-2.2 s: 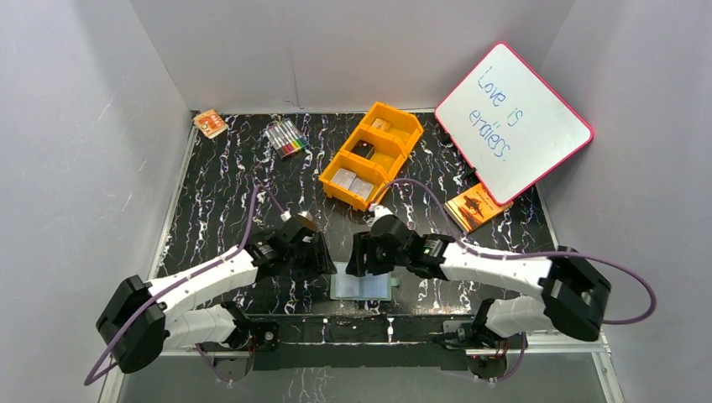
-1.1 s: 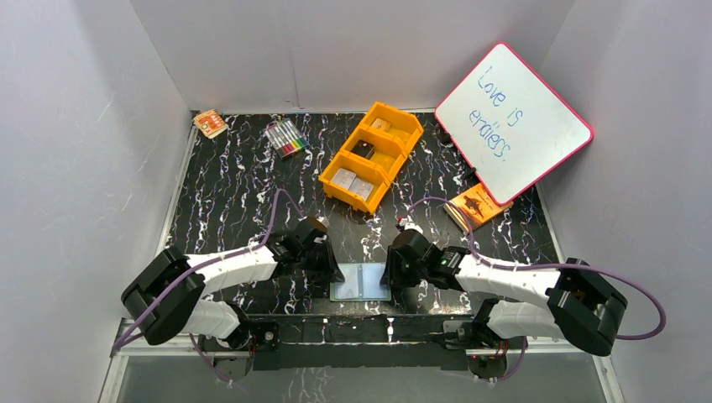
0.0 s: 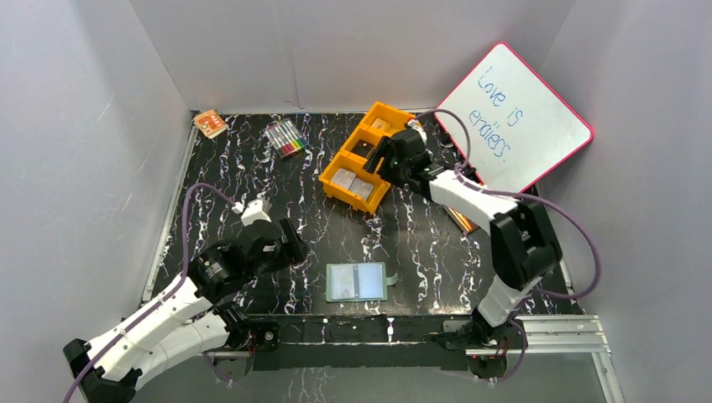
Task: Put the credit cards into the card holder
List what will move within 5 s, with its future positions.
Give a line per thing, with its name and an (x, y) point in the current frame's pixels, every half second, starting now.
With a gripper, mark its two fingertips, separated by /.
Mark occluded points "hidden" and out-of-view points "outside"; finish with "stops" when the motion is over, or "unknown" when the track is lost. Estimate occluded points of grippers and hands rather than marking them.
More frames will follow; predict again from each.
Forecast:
orange three-compartment bin: (372, 156) (372, 156) (365, 169) (363, 180) (363, 183) (367, 183) stops
silver credit card: (362, 188) (362, 188) hidden (355, 217) (356, 218) (355, 218) (356, 218) (356, 217) stops
robot's left gripper: (282, 255)/(307, 246) (273, 255)/(299, 245) (285, 246)/(311, 237) (293, 239)/(320, 231) (299, 224)/(320, 214) (313, 211)/(319, 208) (318, 211)/(324, 209) stops
robot's right gripper: (364, 167)/(382, 176) (343, 184)/(356, 190) (339, 202)/(352, 207) (341, 221)/(356, 226) (350, 209)/(367, 215) (344, 206)/(362, 214) (345, 214)/(360, 221) (350, 217)/(359, 221) (345, 210)/(362, 219) (341, 210)/(356, 216) (347, 215)/(353, 218)

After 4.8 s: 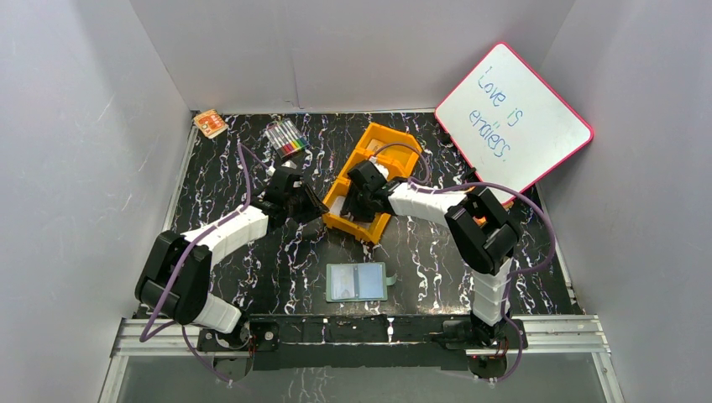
silver credit card: (362, 216) (362, 216) (362, 217) (359, 215) (354, 208) (361, 194) (371, 193) (370, 201) (365, 203) stops
robot's left gripper: (322, 214)/(327, 211) (322, 215)/(327, 211) (321, 215)/(326, 212) (320, 216)/(326, 213) (320, 217)/(325, 213) (319, 217)/(324, 213) (307, 219)/(328, 207) (311, 199)/(329, 183) (341, 194)/(346, 182) (353, 196)/(355, 190) (360, 196)/(360, 196)
robot's right gripper: (343, 213)/(355, 217) (349, 216)/(352, 217) (359, 220)/(360, 220) (360, 214)/(360, 214) (358, 208)/(358, 208) (367, 191)/(367, 191) (387, 185)/(387, 185) (385, 198)/(385, 198) (379, 206)/(379, 206) stops

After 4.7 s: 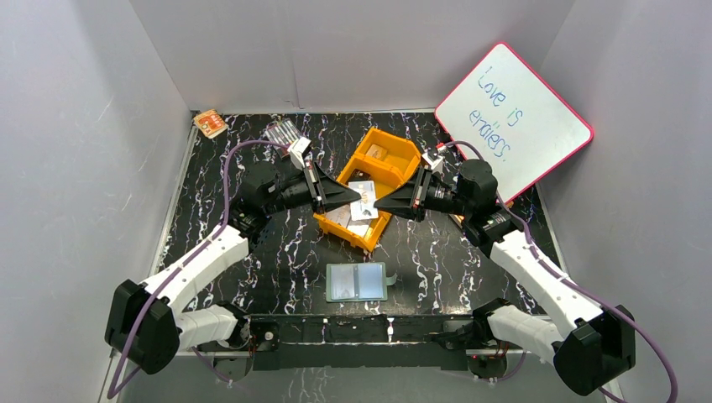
silver credit card: (363, 200) (362, 201) (366, 206) (375, 219) (385, 243) (369, 271) (366, 275) (364, 279) (364, 281) (361, 281) (357, 281)
robot's left gripper: (360, 196)/(360, 196) (360, 197)/(360, 197) (363, 201)/(363, 200) (361, 209)/(366, 200) (319, 238)/(337, 227) (314, 262)/(324, 257) (317, 269)/(322, 267) (316, 276)/(321, 274) (318, 276)/(322, 274) (319, 280)/(323, 278) (322, 281)/(326, 279)
robot's right gripper: (375, 203)/(375, 203) (375, 202)/(377, 208) (375, 207)/(375, 208) (376, 210)/(376, 210) (393, 249)/(393, 249) (374, 271)/(374, 271) (370, 279)/(370, 279) stops

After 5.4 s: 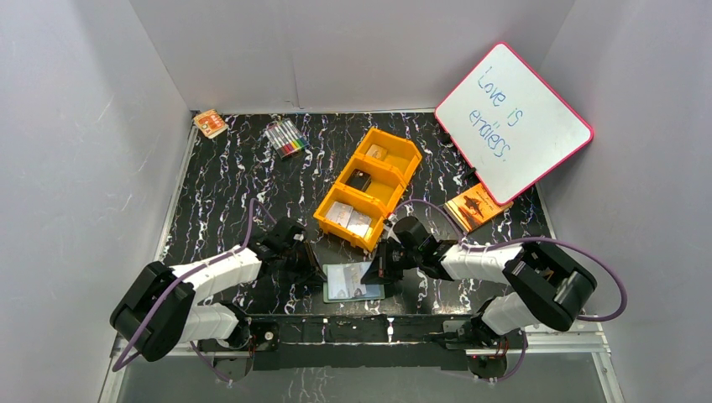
robot's left gripper: (324, 282)/(327, 280) (325, 282)/(328, 281) (326, 283)/(328, 282) (328, 283)/(329, 282) (328, 283)/(330, 283) (329, 284)/(330, 283) (327, 284)/(329, 283) (311, 268)/(330, 259) (296, 214)/(322, 204) (302, 218)/(325, 208) (304, 224)/(325, 214)
robot's right gripper: (362, 280)/(362, 280) (363, 280)/(363, 280) (360, 282)/(360, 282) (357, 282)/(357, 282) (352, 283)/(359, 284) (347, 283)/(355, 284) (344, 283)/(356, 283) (348, 253)/(368, 252) (362, 205)/(378, 209) (346, 212)/(360, 217) (338, 213)/(357, 221)

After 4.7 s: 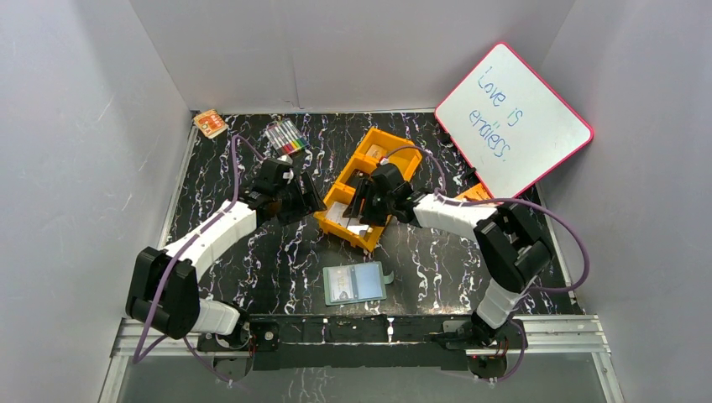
robot's left gripper: (303, 217)/(325, 208) (304, 225)/(325, 215) (305, 225)/(325, 216) (305, 227)/(325, 218) (305, 227)/(325, 218) (311, 209)/(330, 201) (321, 217)/(329, 213) (325, 216)/(331, 213) stops

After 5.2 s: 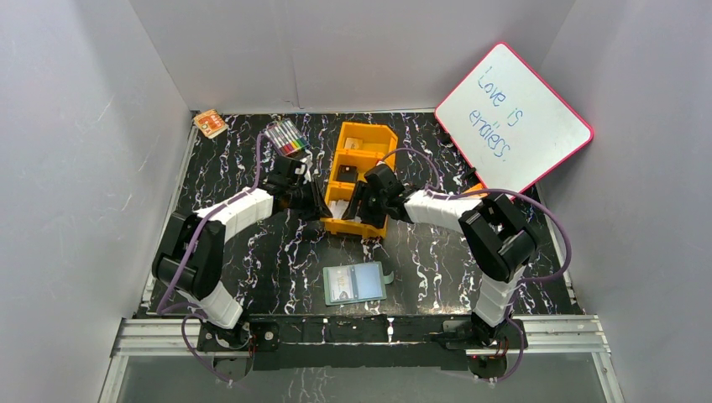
robot's right gripper: (343, 218)/(359, 224) (352, 223)/(352, 223) (355, 217)/(355, 217) (356, 210)/(356, 210) (354, 212)/(368, 218) (345, 215)/(361, 222) (351, 219)/(352, 220) (352, 216)/(352, 216) (350, 216)/(362, 221) (346, 219)/(355, 223) (347, 218)/(347, 218)

